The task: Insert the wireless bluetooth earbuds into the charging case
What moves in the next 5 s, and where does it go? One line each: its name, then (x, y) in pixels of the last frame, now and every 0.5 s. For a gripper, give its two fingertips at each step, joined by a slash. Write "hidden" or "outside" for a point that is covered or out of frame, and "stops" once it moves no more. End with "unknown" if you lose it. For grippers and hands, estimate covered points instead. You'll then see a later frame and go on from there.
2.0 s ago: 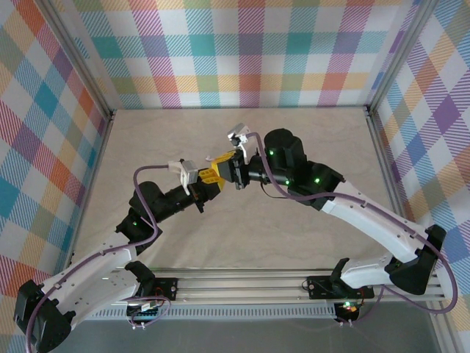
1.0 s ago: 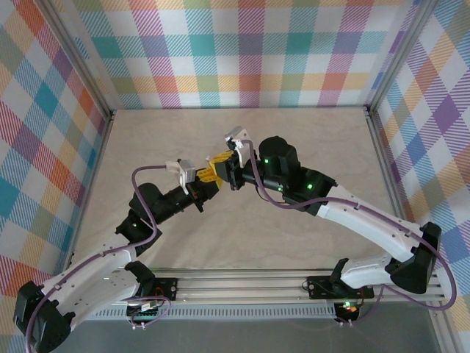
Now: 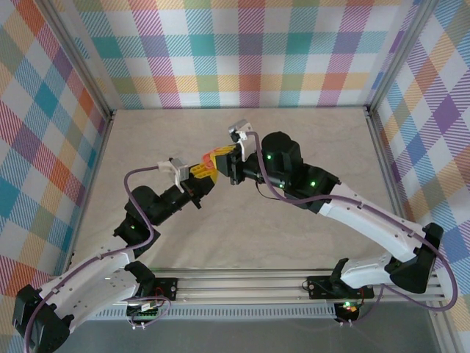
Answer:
pink charging case: (211, 160) (210, 159) (209, 158) (209, 157) (209, 159) (209, 161) (209, 162) (208, 163) (207, 163) (207, 165) (219, 171)
pink earbud: hidden hidden hidden hidden hidden hidden hidden hidden (210, 164) (212, 165) (223, 171)
robot's left gripper: (214, 167)/(216, 169) (212, 166)/(214, 168) (210, 166)/(213, 168) (210, 166)/(212, 168) (210, 167)/(212, 169) (209, 171)/(212, 173) (209, 171)/(211, 173) (209, 172)/(211, 173) (207, 172)/(209, 174) (205, 173)/(207, 174) (218, 179)/(220, 181)
robot's right gripper: (214, 155)/(216, 153) (212, 158)/(214, 157) (207, 158)/(209, 156) (206, 159)/(208, 158) (206, 162)/(208, 160) (204, 166)/(209, 163) (203, 168)/(209, 163) (204, 168)/(209, 164) (204, 169)/(211, 164) (216, 164)/(224, 157) (232, 150)/(243, 144)

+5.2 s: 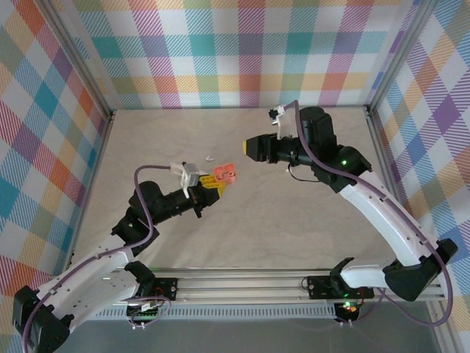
pink charging case: (225, 174) (233, 174) (241, 174) (245, 172) (245, 172) (243, 171) (240, 169) (238, 167) (240, 164) (238, 164) (237, 160)
pink earbud: (229, 174) (237, 174) (246, 174) (250, 173) hidden hidden hidden hidden hidden hidden hidden
robot's left gripper: (223, 181)/(224, 184) (236, 184)/(237, 186) (240, 182)/(242, 185) (242, 178)/(243, 180) (242, 176)/(243, 179) (236, 177)/(237, 179) (231, 176)/(232, 178) (237, 170)/(238, 171) (239, 168)/(240, 169) (238, 167)/(239, 168) (224, 161)/(237, 168)
robot's right gripper: (243, 145)/(253, 143) (243, 150)/(250, 152) (236, 154)/(241, 156) (234, 158)/(238, 161) (236, 158)/(240, 160) (249, 157)/(254, 157) (248, 157)/(253, 155) (246, 162)/(249, 160) (245, 163)/(246, 162) (244, 161)/(245, 161) (242, 160)/(243, 160)

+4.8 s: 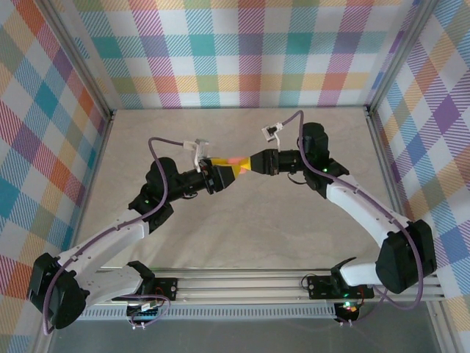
pink charging case: (237, 165) (238, 152) (242, 150) (249, 152) (253, 153) stops
robot's left gripper: (233, 163)/(240, 167) (211, 164)/(230, 170) (191, 176)/(214, 178) (181, 182)/(205, 181) (177, 187)/(199, 183) (184, 183)/(202, 175) (191, 184)/(204, 175) (196, 183)/(208, 176) (196, 190)/(208, 187) (197, 177)/(211, 173) (193, 180)/(207, 176)
robot's right gripper: (242, 163)/(243, 163) (244, 151)/(245, 151) (245, 148)/(248, 150) (252, 149)/(255, 151) (255, 149)/(260, 152) (260, 150)/(267, 153) (263, 156)/(271, 159) (262, 156)/(269, 159) (260, 160)/(267, 163) (262, 166)/(268, 170) (262, 166)/(268, 170)

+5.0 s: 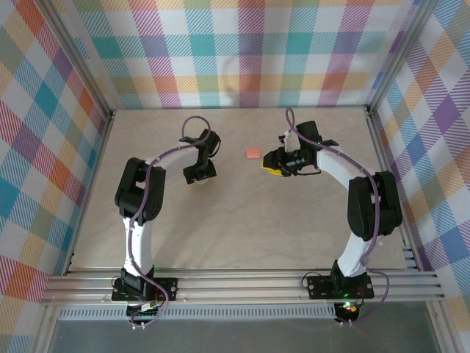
white charging case: (201, 177) (202, 180) hidden (233, 175) (232, 176) (231, 177) (229, 178) (239, 154) (238, 139) stops
robot's left gripper: (193, 180)/(207, 176) (197, 182)/(207, 180) (209, 183)/(219, 184) (230, 178)/(237, 182) (229, 177)/(235, 184) (229, 179)/(235, 187) (217, 169)/(233, 184) (208, 156)/(222, 160) (227, 142)/(229, 144) (232, 140)/(233, 142) (236, 144)/(236, 144)
robot's right gripper: (262, 166)/(268, 170) (260, 164)/(266, 168) (258, 169)/(263, 174) (256, 166)/(260, 171) (243, 172)/(249, 175) (231, 179)/(235, 181) (232, 178)/(234, 179) (243, 154)/(245, 154) (243, 140)/(243, 140) stops

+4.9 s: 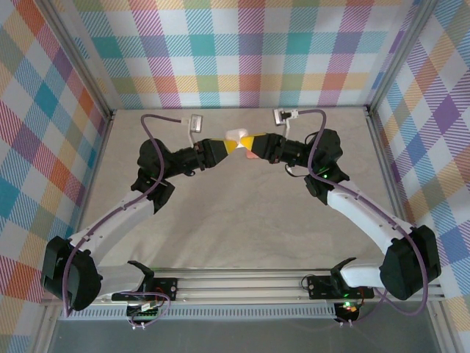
white charging case: (236, 138) (229, 147) (221, 168) (219, 181) (220, 182) (221, 181) (222, 181) (220, 183) (217, 184) (219, 185) (224, 183)
robot's left gripper: (236, 144)/(237, 144) (232, 148)/(232, 149) (217, 172)/(218, 175) (217, 185)/(218, 189) (218, 184)/(220, 188) (218, 185)/(219, 188) (218, 187)/(219, 191) (216, 188)/(218, 192) (213, 189)/(215, 192) (215, 189)/(217, 193) (220, 188)/(222, 191)
robot's right gripper: (242, 140)/(242, 140) (242, 146)/(243, 143) (243, 156)/(247, 146) (224, 183)/(229, 167) (224, 185)/(229, 168) (224, 183)/(231, 170) (230, 171)/(238, 160) (232, 163)/(241, 152) (258, 141)/(271, 141) (273, 169)/(285, 172) (281, 168)/(292, 168)

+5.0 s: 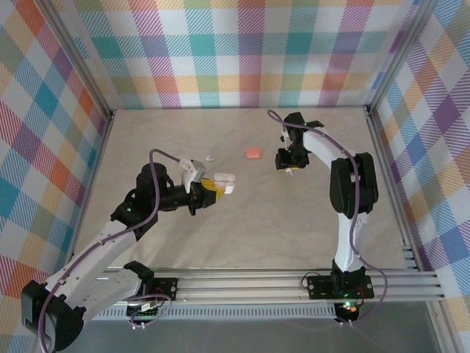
white charging case: (224, 183) (224, 185) (224, 185) (223, 185) (222, 185) (220, 188) (222, 184) (226, 174) (230, 168) stops
robot's left gripper: (220, 188)/(222, 191) (220, 189)/(222, 192) (220, 190)/(222, 193) (220, 190)/(221, 193) (219, 191)/(220, 193) (217, 192)/(219, 195) (219, 190)/(221, 193) (223, 179)/(225, 182) (227, 173)/(229, 175) stops
robot's right gripper: (281, 168)/(292, 167) (282, 170)/(292, 168) (283, 170)/(291, 169) (284, 173)/(291, 171) (285, 172)/(289, 171) (283, 166)/(287, 166) (271, 152)/(274, 151) (252, 149)/(255, 147) (243, 153)/(246, 150) (238, 162)/(240, 159) (238, 163)/(240, 161)

